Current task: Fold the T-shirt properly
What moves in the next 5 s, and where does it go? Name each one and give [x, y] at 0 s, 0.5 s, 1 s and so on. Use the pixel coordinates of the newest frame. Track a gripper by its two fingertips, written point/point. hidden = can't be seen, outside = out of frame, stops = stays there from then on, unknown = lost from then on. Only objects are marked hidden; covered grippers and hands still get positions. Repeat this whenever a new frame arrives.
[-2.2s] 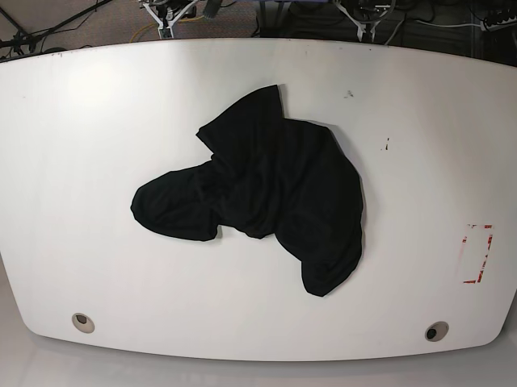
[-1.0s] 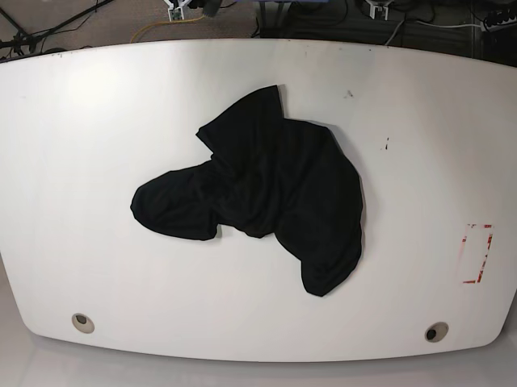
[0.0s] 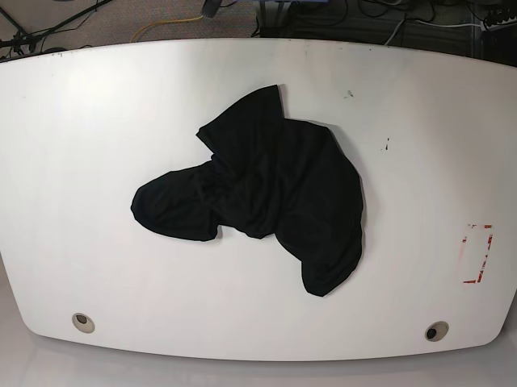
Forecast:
black T-shirt: [268, 191] [268, 191] [268, 191] [268, 191] [268, 191] [272, 191] [256, 203] [246, 210] [242, 211] [239, 212] [244, 200]
robot's left gripper: [414, 9]/[398, 6] [432, 37]/[416, 35] [438, 38]/[407, 35] [440, 57]/[408, 54] [440, 75]/[409, 72] [447, 86]/[416, 84] [441, 116]/[410, 116] [415, 208]/[385, 211] [372, 240]/[345, 246] [344, 247]/[322, 251] [349, 231]/[348, 232]
robot's right gripper: outside [158, 79]/[148, 81] [167, 161]/[151, 167] [171, 233]/[145, 243] [208, 236]/[187, 249] [219, 222]/[199, 235] [194, 247]/[192, 249] [181, 244]/[178, 246] [179, 228]/[177, 230] [176, 229]/[174, 231] [143, 236]/[141, 238]

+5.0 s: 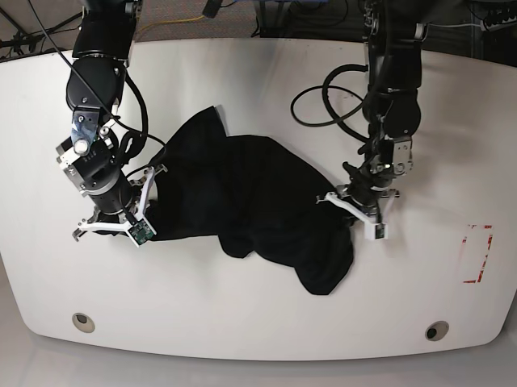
black T-shirt: [244, 200] [270, 179] [280, 163] [280, 162] [280, 162] [276, 165] [270, 188] [273, 248] [307, 310] [291, 252] [275, 195]
robot's left gripper: [349, 231]/[348, 232] [388, 169]/[388, 169] [424, 164]/[391, 160] [452, 189]/[423, 191] [435, 188]/[408, 189] [399, 195]/[398, 195] [423, 229]/[422, 229] [470, 293]/[469, 293] outside [490, 298]/[489, 297] [449, 186]/[448, 185]
robot's right gripper: [143, 236]/[141, 238] [135, 232]/[133, 234] [147, 220]/[144, 221] [146, 218]/[143, 220] [145, 219]/[143, 221] [144, 219]/[141, 221] [127, 247]/[125, 249] [101, 312]/[98, 312] outside [78, 334]/[75, 335] [78, 210]/[76, 210]

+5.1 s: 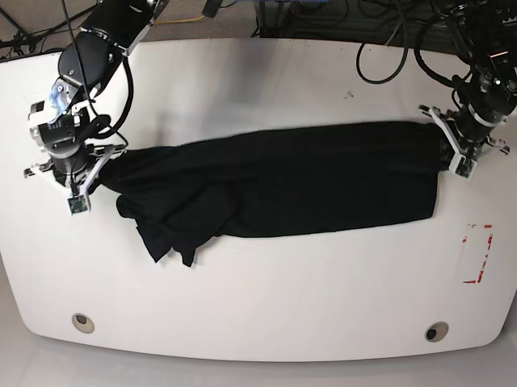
black T-shirt: [272, 184] [279, 157] [281, 145] [282, 143] [281, 142] [280, 141] [280, 141] [281, 140] [280, 136] [279, 135] [275, 137]
robot's left gripper: [444, 166]/[443, 165] [439, 117]/[438, 117] [442, 107]/[440, 106] [444, 108]/[439, 106] [444, 109]/[439, 107] [445, 116]/[440, 114] [446, 120]/[441, 118] [446, 122]/[441, 120] [464, 113]/[458, 111] [468, 145]/[463, 144] [490, 150]/[464, 146]
robot's right gripper: [84, 192]/[81, 192] [103, 136]/[101, 136] [116, 116]/[105, 117] [121, 123]/[98, 121] [99, 115]/[83, 113] [112, 149]/[92, 147] [136, 139]/[116, 138] [134, 129]/[133, 128] [124, 114]/[122, 115] [121, 138]/[120, 138] [121, 158]/[119, 159]

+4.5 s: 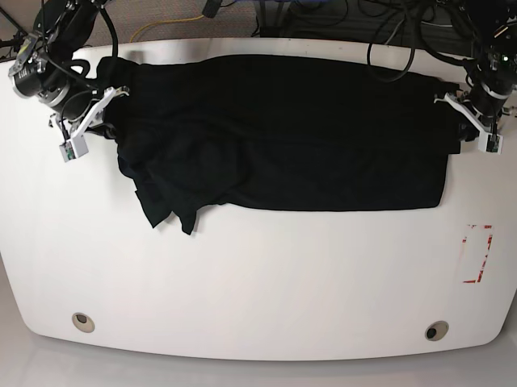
black T-shirt: [279, 135] [275, 137] [272, 140] [272, 140] [272, 158] [274, 207] [276, 263] [278, 318] [267, 271] [264, 210] [273, 164]
robot's left gripper: [468, 145]/[463, 144] [490, 150]/[464, 146] [457, 134]/[431, 130] [440, 130]/[438, 130] [459, 169]/[457, 169] [485, 257]/[484, 257] [510, 349]/[509, 349] outside [469, 291]/[468, 291] [453, 174]/[452, 174] [458, 118]/[457, 117]
robot's right gripper: [121, 138]/[120, 138] [121, 158]/[119, 159] [119, 158]/[118, 158] [124, 157]/[122, 157] [110, 181]/[108, 182] [88, 259]/[86, 260] [71, 373]/[69, 374] outside [53, 295]/[52, 295] [80, 180]/[79, 180] [109, 108]/[108, 109]

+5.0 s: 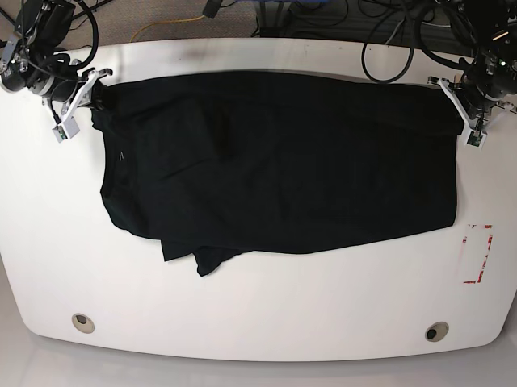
black T-shirt: [273, 164] [273, 159] [273, 156] [273, 156] [273, 156] [273, 156] [274, 155] [275, 151] [277, 147] stops
robot's left gripper: [458, 118]/[457, 117] [462, 115]/[441, 108] [492, 171]/[469, 169] [475, 207]/[455, 209] [452, 213]/[436, 217] [431, 215]/[430, 216] [432, 208]/[431, 208] [436, 203]/[435, 204] stops
robot's right gripper: [109, 108]/[108, 109] [124, 96]/[98, 102] [108, 140]/[83, 145] [109, 140]/[84, 144] [100, 149]/[75, 153] [93, 218]/[68, 215] [137, 244]/[114, 240] [162, 232]/[154, 232] [146, 196]/[146, 196] [154, 178]/[135, 186] [161, 223]/[137, 224]

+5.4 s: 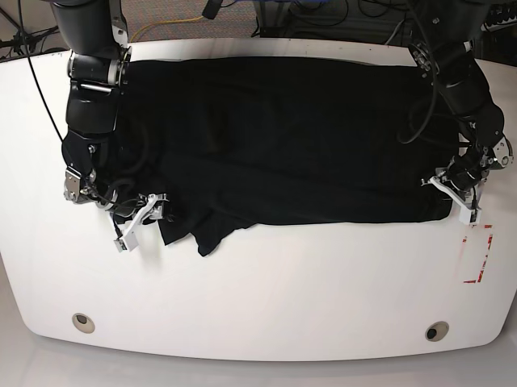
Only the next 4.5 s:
black T-shirt: [277, 144] [278, 143] [267, 183] [279, 318] [294, 327] [268, 256] [267, 210] [270, 201] stops
robot's left gripper: [436, 203]/[435, 204] [435, 206]/[434, 206] [446, 258]/[445, 258] [488, 342]/[486, 342] [515, 372]/[515, 372] [476, 260]/[475, 260] [454, 160]/[453, 160] [453, 140]/[452, 140] [452, 158]/[451, 158] [461, 170]/[460, 170]
robot's right gripper: [179, 217]/[156, 219] [191, 219]/[189, 220] [149, 276]/[146, 276] outside outside [105, 246]/[103, 247] [133, 157]/[130, 158] [135, 158]/[132, 159] [164, 199]/[161, 200] [156, 202]/[141, 208]

